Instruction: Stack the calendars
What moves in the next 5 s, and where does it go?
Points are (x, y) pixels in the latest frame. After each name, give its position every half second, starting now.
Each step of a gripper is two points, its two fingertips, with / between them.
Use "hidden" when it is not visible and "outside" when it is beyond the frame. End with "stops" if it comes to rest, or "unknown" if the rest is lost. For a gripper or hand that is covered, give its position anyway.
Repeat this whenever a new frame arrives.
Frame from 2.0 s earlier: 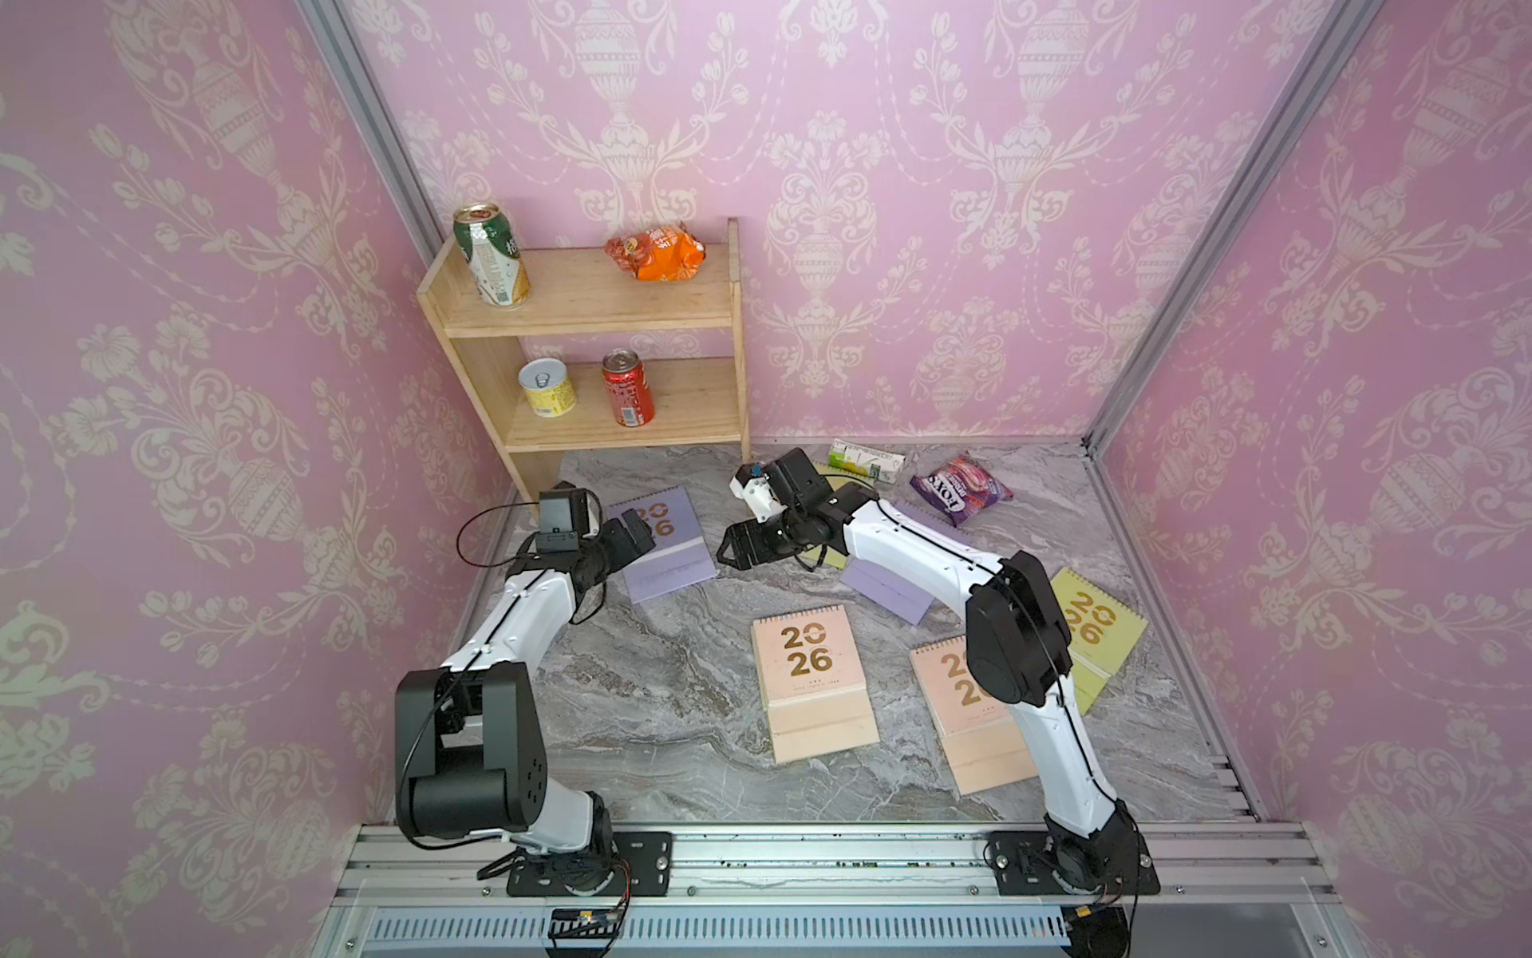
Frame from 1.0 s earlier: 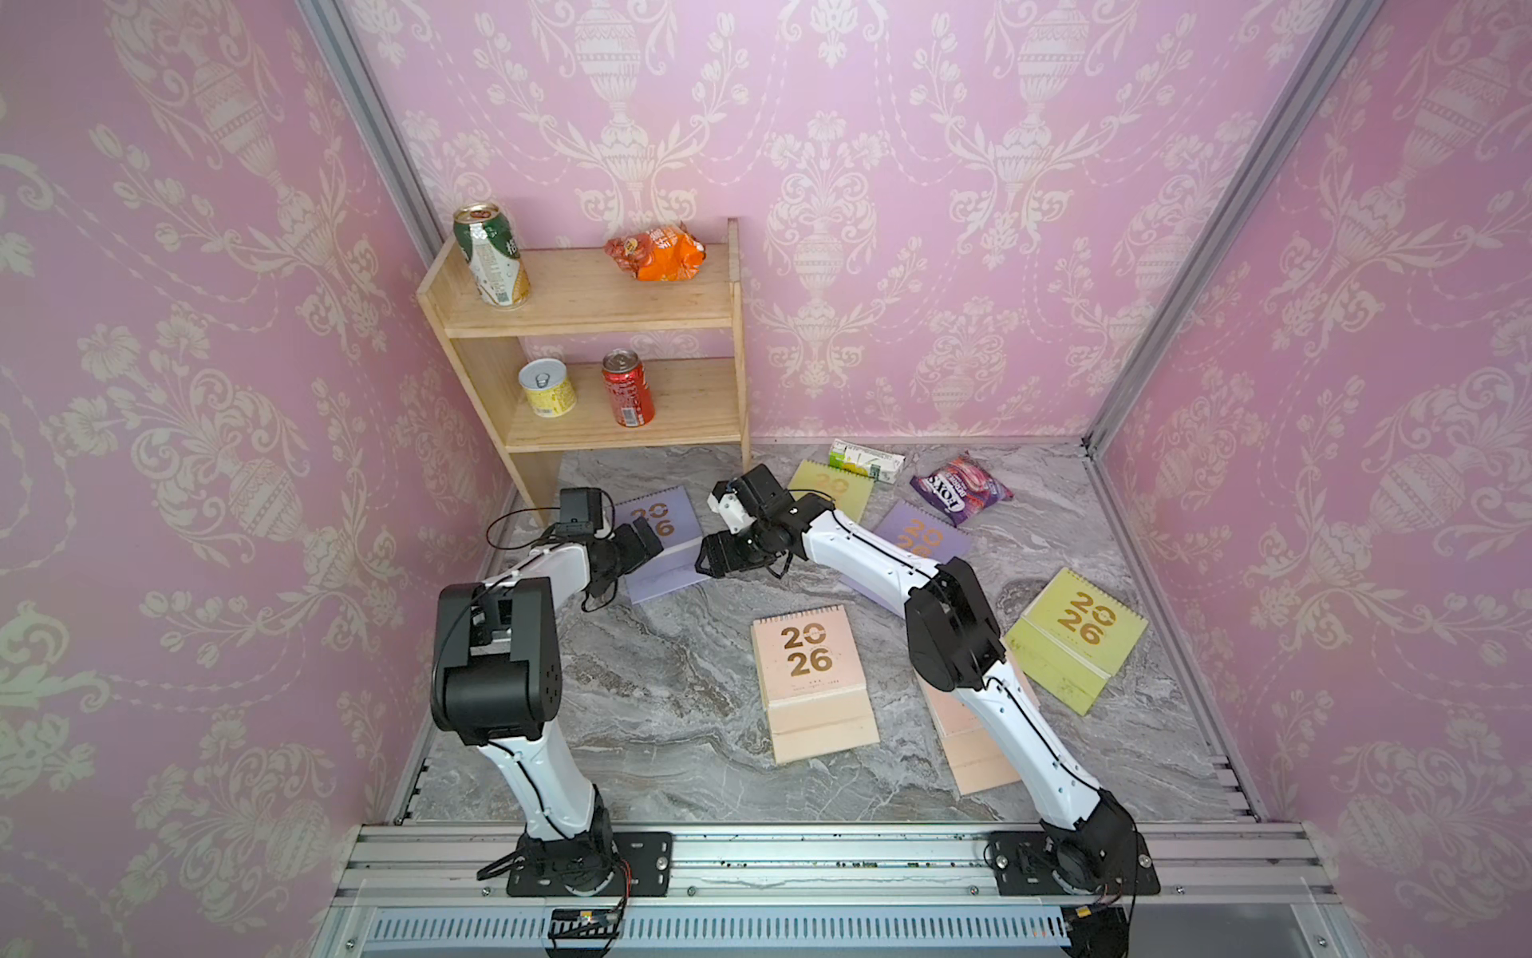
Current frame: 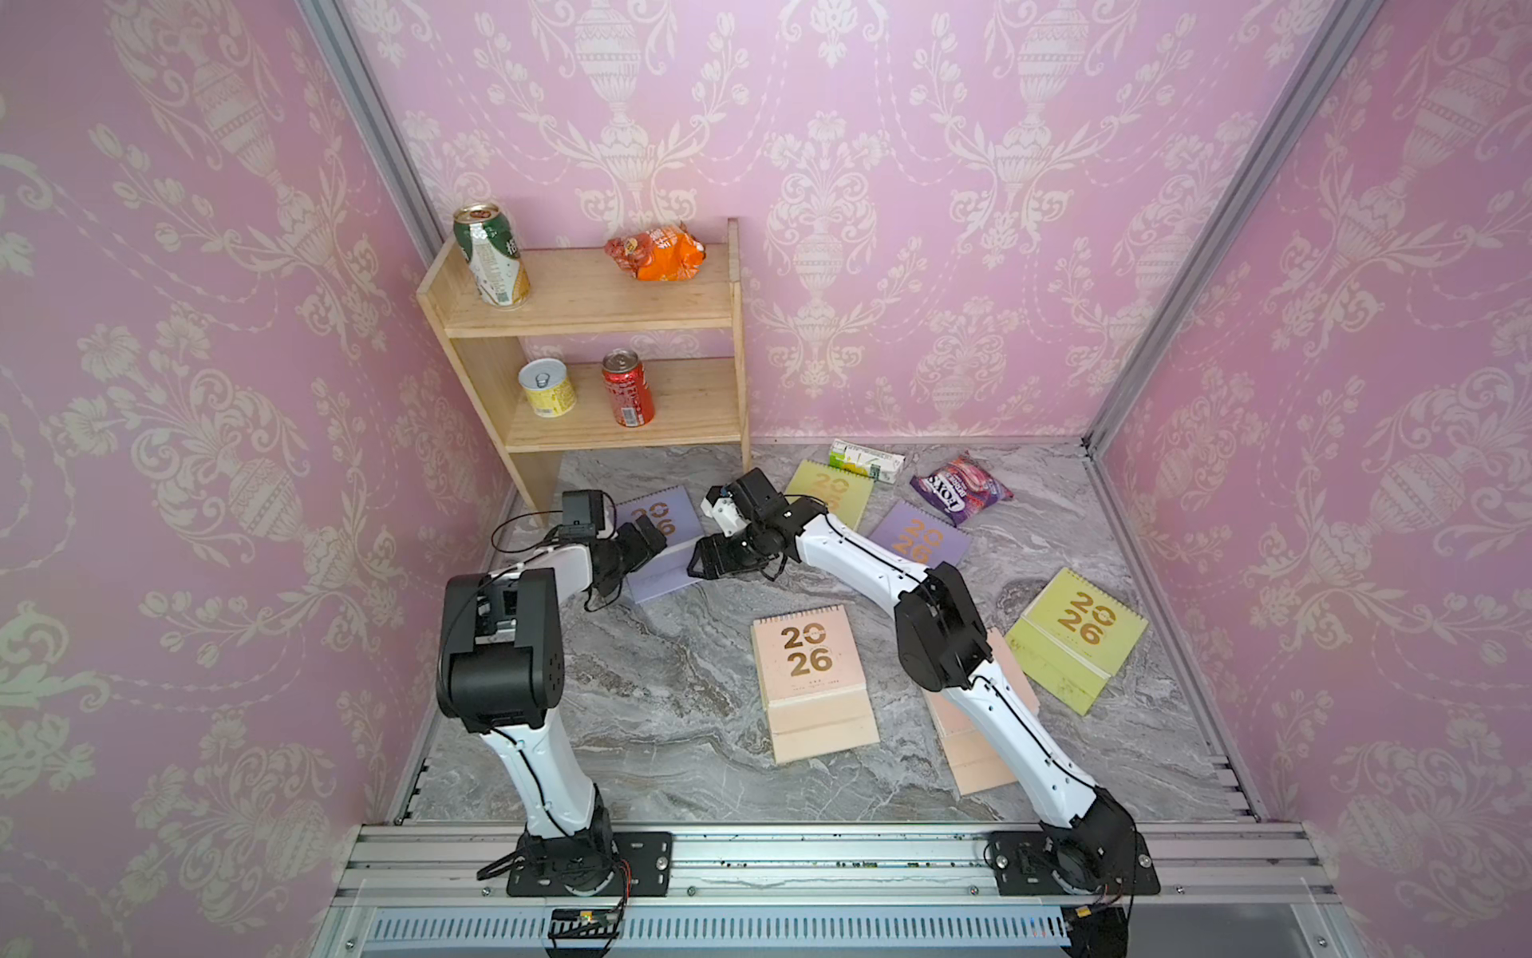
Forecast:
purple 2026 calendar: (663, 544) (662, 544) (661, 554) (663, 583) (664, 590) (665, 591) (667, 590) (670, 588) (674, 587) (676, 581) (677, 573)
robot's left gripper: (625, 570)/(663, 538) (625, 569)/(663, 537) (627, 584)/(664, 551) (627, 630)/(664, 593) (613, 624)/(655, 587) (617, 622)/(659, 587) (619, 610)/(660, 575) (622, 603)/(661, 569) (627, 594)/(660, 565) (633, 584)/(661, 560) (646, 571)/(666, 555)
robot's right gripper: (691, 570)/(722, 564) (688, 571)/(719, 566) (688, 580)/(718, 575) (691, 622)/(723, 614) (698, 609)/(732, 601) (694, 579)/(727, 572) (692, 588)/(724, 582) stops

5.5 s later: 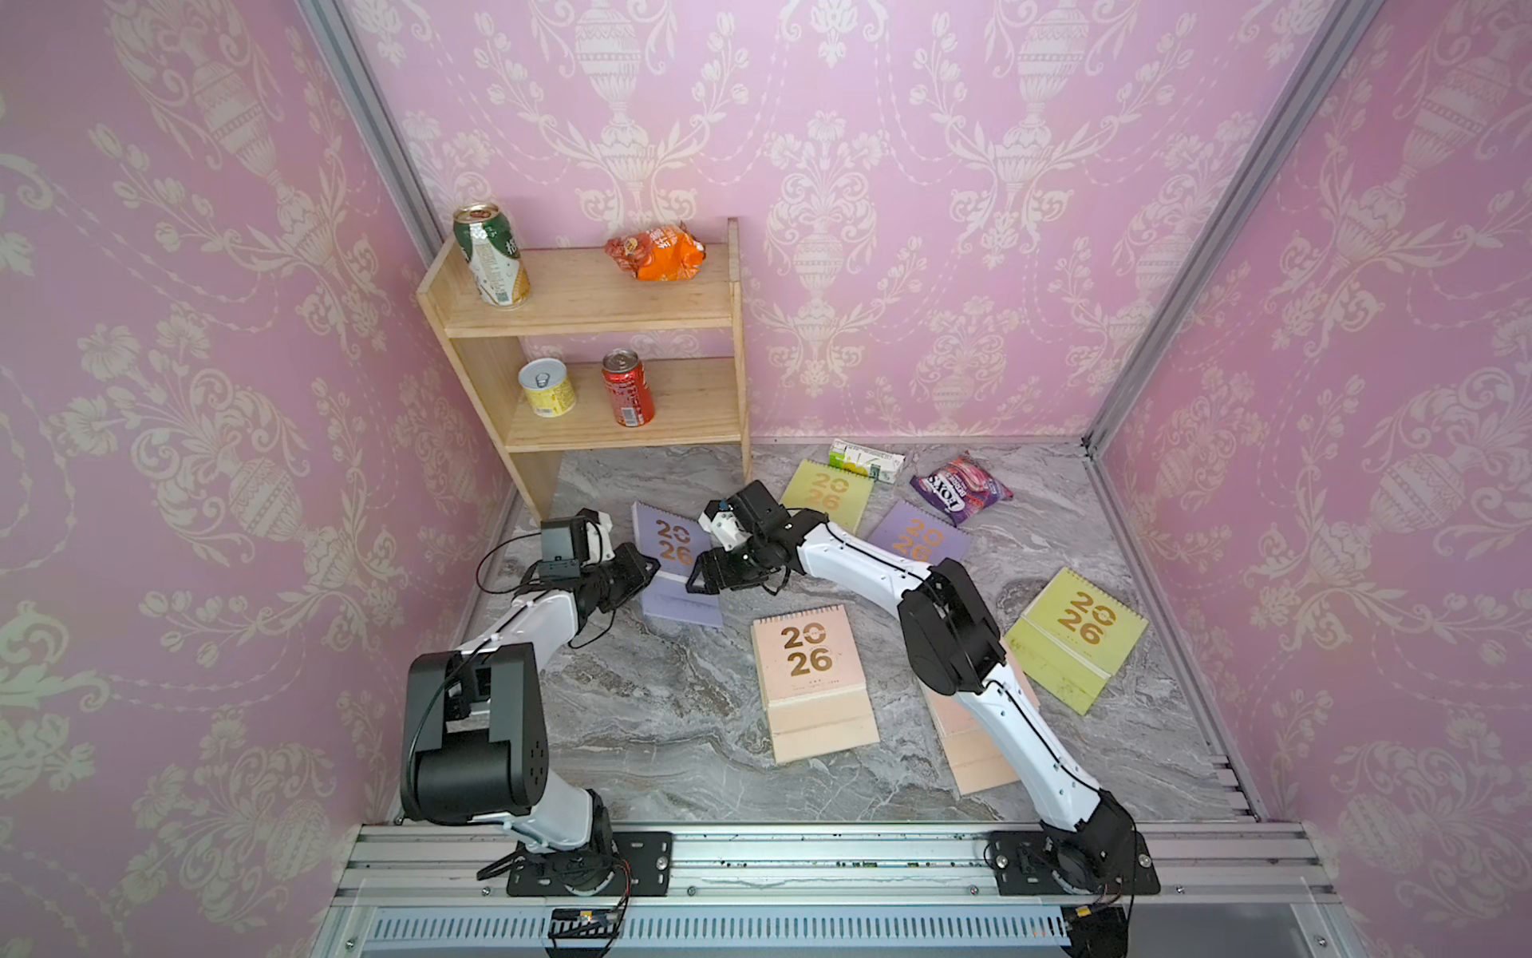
purple 2026 calendar: (677, 565) (675, 568) (687, 544) (713, 527) (730, 534) (730, 527) (734, 529) (737, 529) (739, 529) (783, 565) (824, 621)
robot's left gripper: (655, 568)/(659, 564) (653, 567)/(657, 564) (662, 548)/(666, 545) (685, 534)/(689, 532) (701, 539)/(704, 538) (702, 535)/(705, 534) (708, 534)/(711, 533) (711, 530)/(714, 529) (707, 532)/(716, 529) (695, 540)/(723, 535) (688, 549)/(722, 543)
robot's right gripper: (689, 587)/(717, 583) (700, 592)/(729, 588) (746, 529)/(769, 530) (755, 535)/(773, 537) (768, 526)/(783, 529) (767, 516)/(779, 520) (773, 525)/(785, 529) (765, 524)/(771, 526) (766, 525)/(768, 526) (811, 547)/(814, 548) (848, 616)/(851, 616)

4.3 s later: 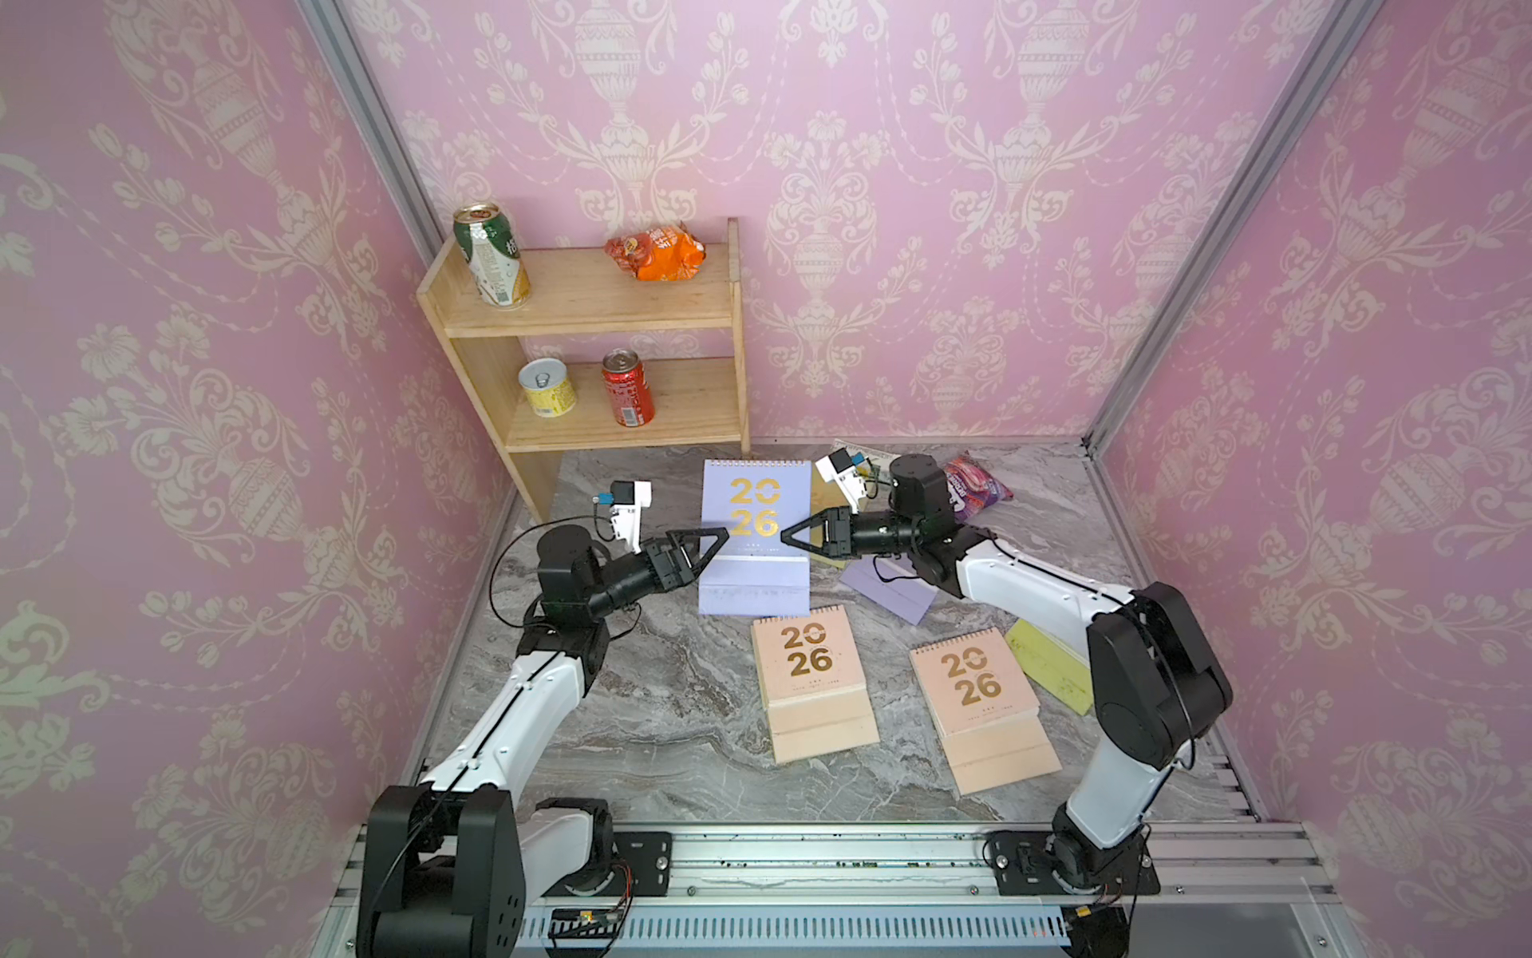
purple 2026 calendar: (757, 539) (823, 604) (825, 647) (819, 666) (814, 672) stops
robot's right gripper: (783, 534)/(786, 535) (843, 594)/(846, 594) (851, 639)/(854, 640) (837, 654)/(840, 654) (832, 654)/(835, 655) (832, 659)/(835, 660) (833, 659)/(837, 661) (838, 665)/(850, 668) (844, 656)/(863, 660) (845, 643)/(865, 645) (835, 635)/(855, 636)

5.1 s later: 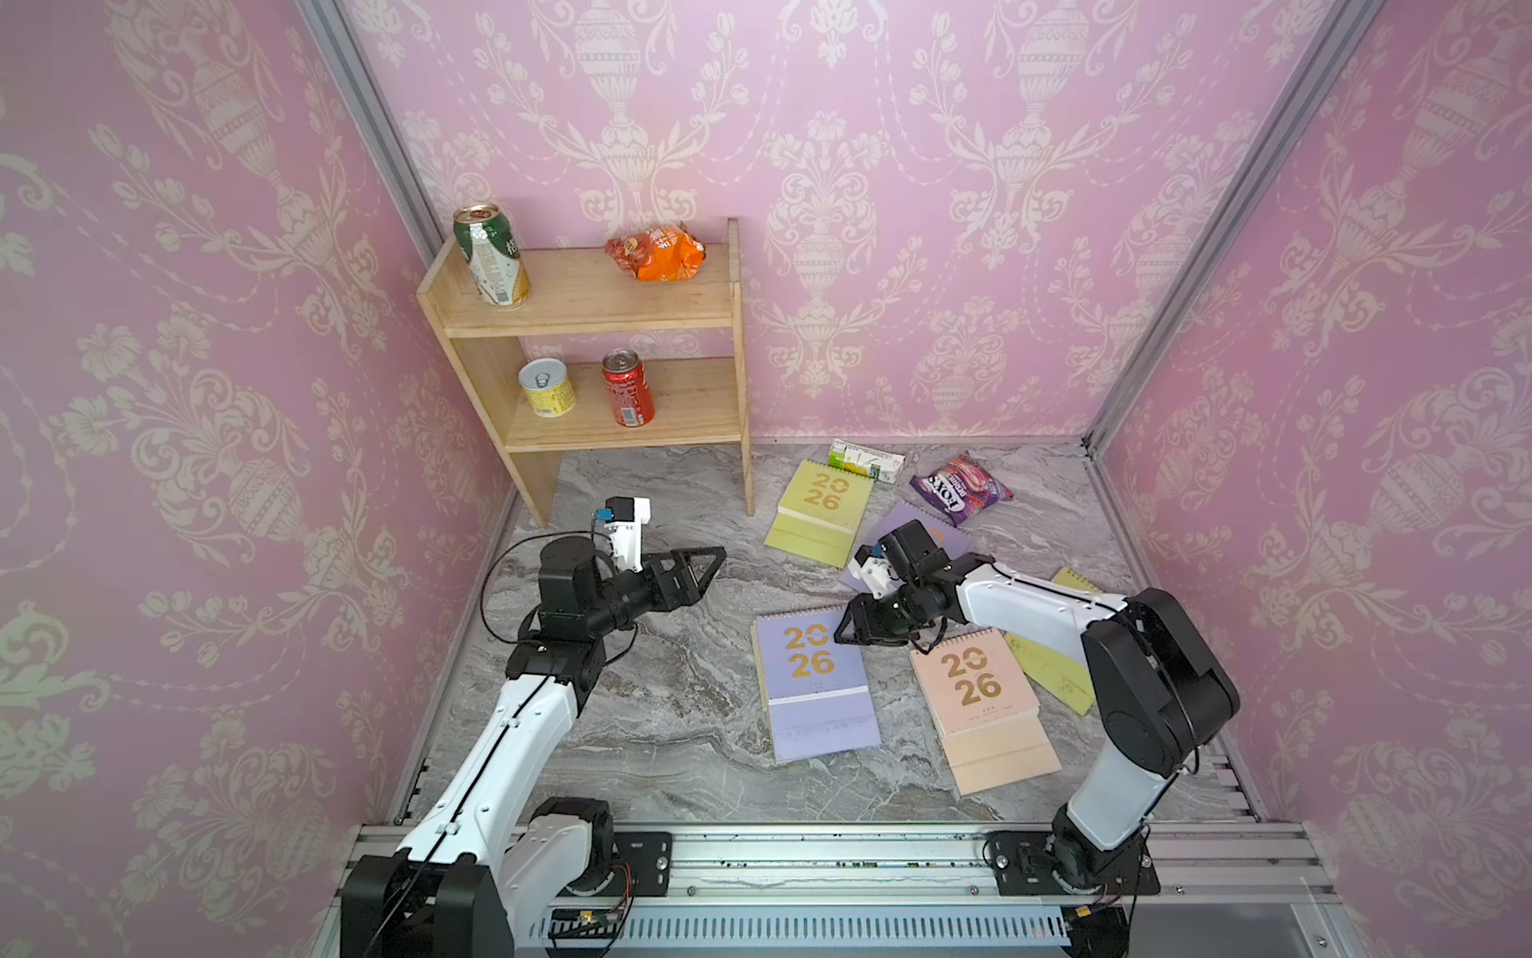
robot's left gripper: (687, 557)/(724, 553) (688, 556)/(725, 552) (717, 524)/(759, 520) (793, 520)/(835, 519) (840, 533)/(881, 532) (849, 545)/(892, 544) (853, 550)/(896, 550) (858, 553)/(900, 553) stops
robot's right gripper: (835, 638)/(855, 639) (845, 628)/(866, 630) (929, 570)/(950, 579) (953, 562)/(973, 573) (951, 561)/(971, 573) (948, 551)/(967, 563) stops

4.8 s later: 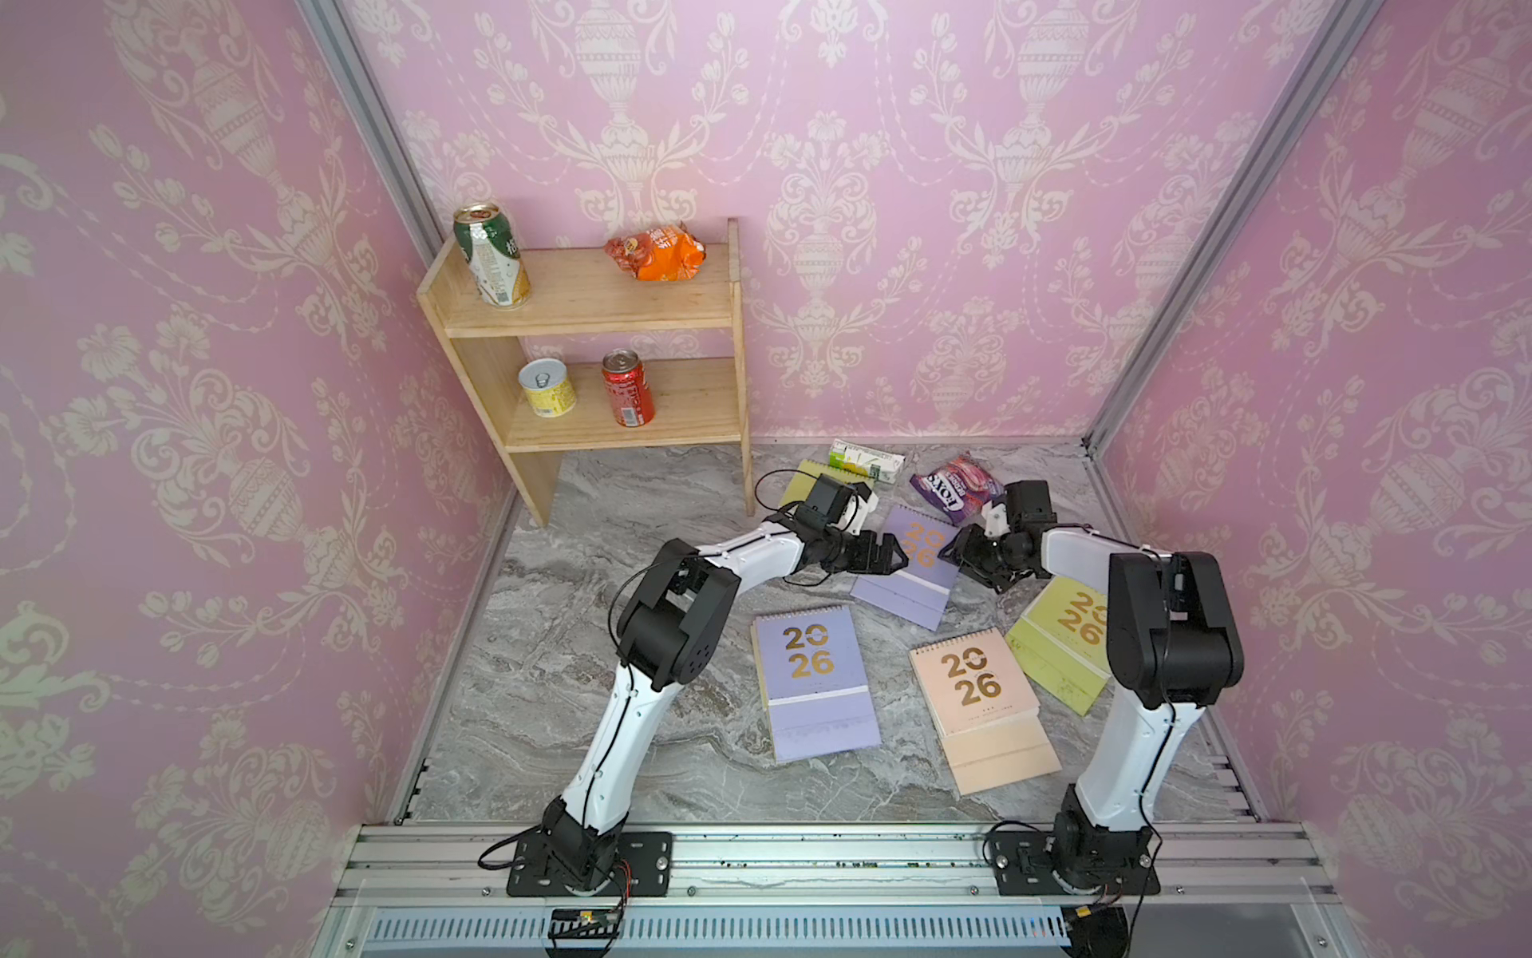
purple 2026 calendar: (910, 565) (905, 572) (906, 569) (905, 565) (892, 538) (875, 509) (863, 511) (845, 503) stops
robot's left gripper: (864, 561)/(905, 562) (866, 561)/(903, 560) (877, 573)/(902, 570) (892, 563)/(897, 562) (877, 548)/(881, 548) (864, 512)/(867, 512) (849, 519)/(852, 519) (825, 509)/(828, 509) stops
robot's right gripper: (939, 554)/(958, 568) (936, 557)/(953, 570) (933, 549)/(949, 563) (930, 554)/(946, 567) (928, 545)/(943, 557) (929, 519)/(941, 527) (912, 527)/(925, 532) (905, 532)/(920, 536) (895, 519)/(906, 519) (865, 517)/(873, 515) (857, 509)/(858, 508)

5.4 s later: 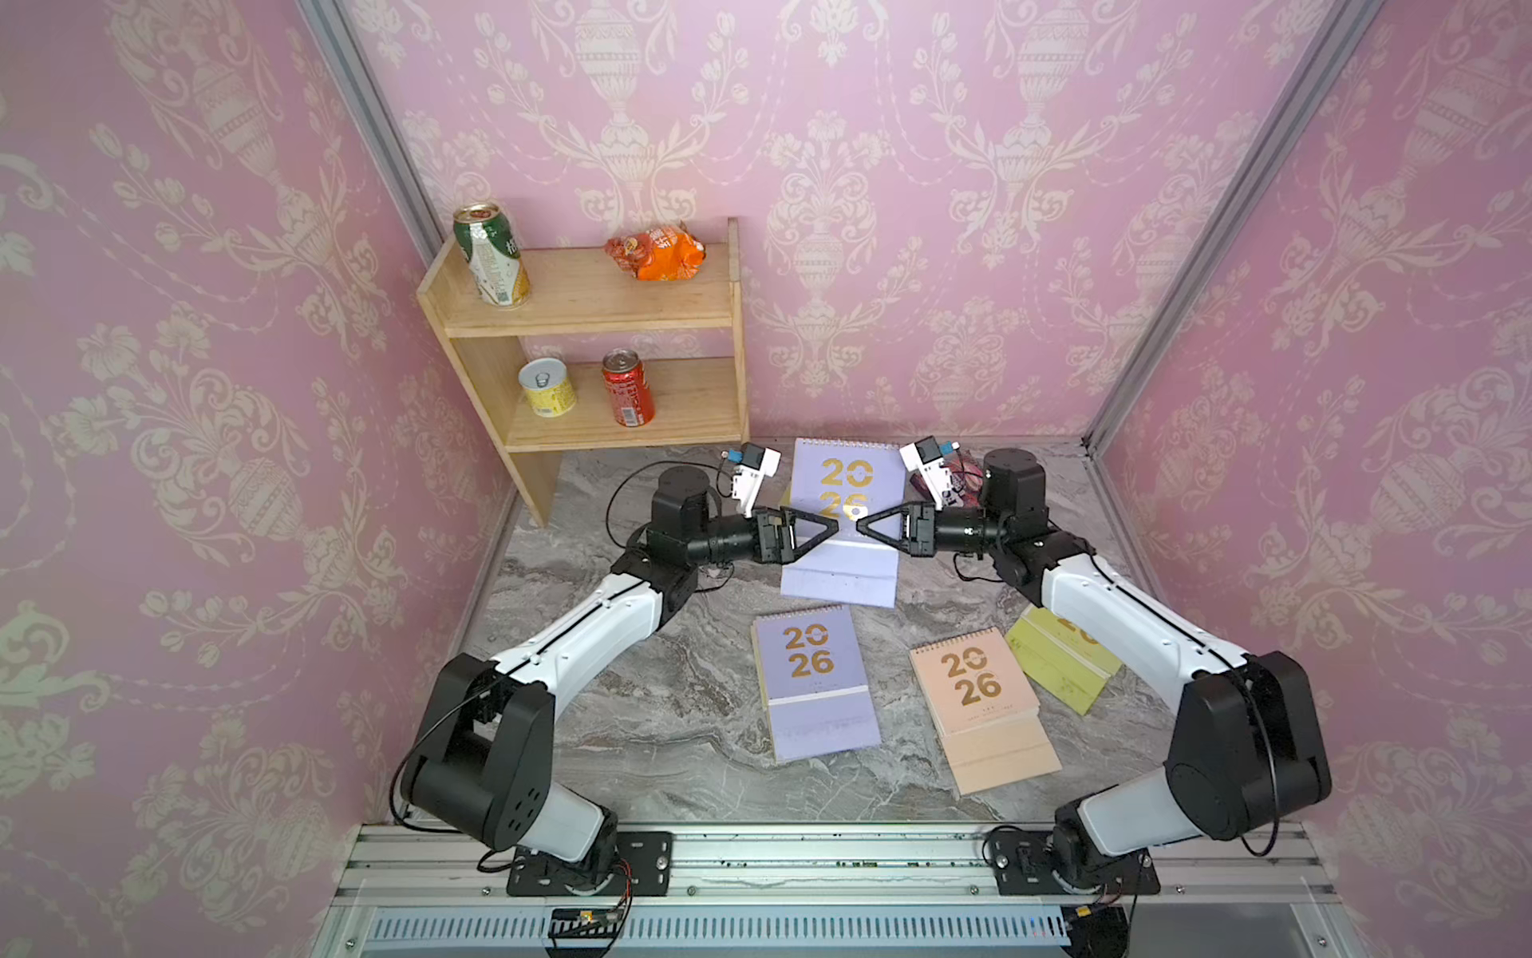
purple 2026 calendar: (845, 522) (835, 596) (827, 622) (819, 645) (814, 659) stops
robot's left gripper: (809, 523)/(834, 526) (734, 526)/(784, 528) (723, 543)/(774, 544) (722, 549)/(773, 549) stops
robot's right gripper: (858, 523)/(860, 523) (848, 593)/(850, 593) (834, 642)/(836, 642) (826, 659)/(828, 659) (825, 663)/(827, 663) (825, 664)/(832, 665) (828, 665)/(841, 666) (830, 665)/(847, 664) (835, 660)/(855, 659) (849, 658)/(879, 656) (894, 662)/(951, 667)

